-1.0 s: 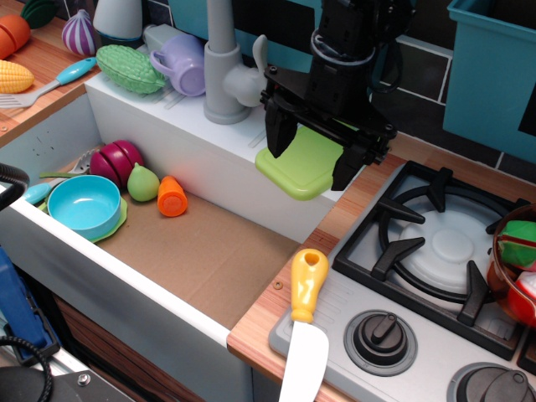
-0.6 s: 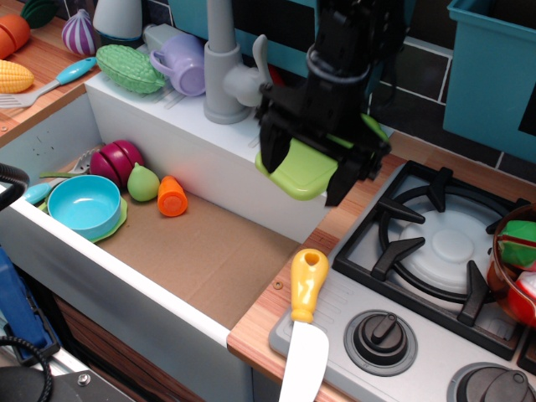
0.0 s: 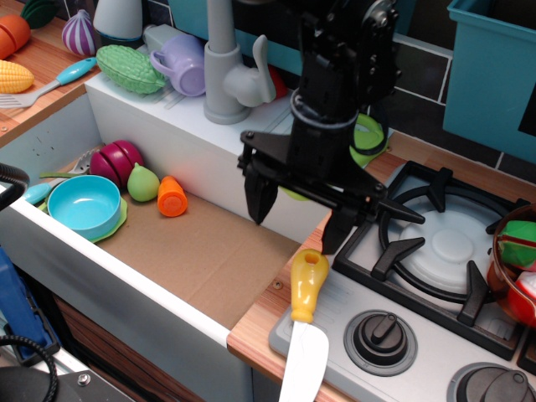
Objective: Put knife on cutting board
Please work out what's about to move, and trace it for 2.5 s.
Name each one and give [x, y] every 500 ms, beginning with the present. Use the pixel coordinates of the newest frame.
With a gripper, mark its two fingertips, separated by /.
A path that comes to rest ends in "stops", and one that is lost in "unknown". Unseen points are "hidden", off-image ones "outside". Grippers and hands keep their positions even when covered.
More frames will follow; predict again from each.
toy knife with yellow handle: [306, 330] [306, 330] [306, 330] [300, 327] [274, 313] [265, 238]
black robot gripper: [258, 224]/[327, 255] [273, 260]/[344, 290] [267, 279]/[336, 307] [260, 294]/[319, 318] [266, 276]/[305, 290] [261, 211]/[296, 227]

